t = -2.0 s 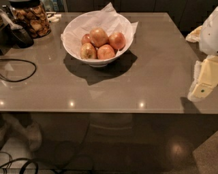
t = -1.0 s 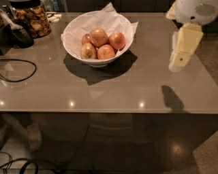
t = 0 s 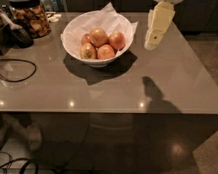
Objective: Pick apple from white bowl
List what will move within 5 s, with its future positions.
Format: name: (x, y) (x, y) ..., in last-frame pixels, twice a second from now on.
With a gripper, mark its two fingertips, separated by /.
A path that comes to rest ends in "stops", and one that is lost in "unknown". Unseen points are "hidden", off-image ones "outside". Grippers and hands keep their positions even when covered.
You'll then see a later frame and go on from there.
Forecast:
robot gripper: (149, 48)/(144, 0) (136, 39)/(132, 0) (123, 31)/(120, 0) (120, 30)/(118, 0) (113, 28)/(111, 0) (104, 24)/(103, 0) (99, 21)/(97, 0) (96, 24)/(94, 0) (93, 28)/(92, 0) (92, 31)/(91, 5) (92, 34)/(91, 9)

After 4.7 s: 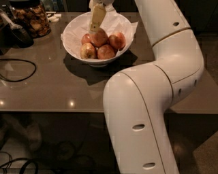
robot gripper: (92, 33)/(91, 7) (93, 35)/(91, 10) (93, 37)/(92, 13) (93, 40)/(92, 16) (93, 42)/(92, 19) (94, 44)/(92, 22) (95, 45)/(93, 24) (97, 47)/(95, 27) (97, 46)/(96, 30) (97, 45)/(96, 31) (96, 42)/(96, 26)

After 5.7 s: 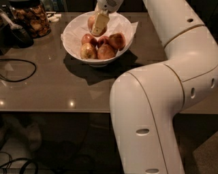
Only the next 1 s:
robot gripper: (95, 35)/(95, 18) (94, 34)/(93, 16) (93, 33)/(91, 14)

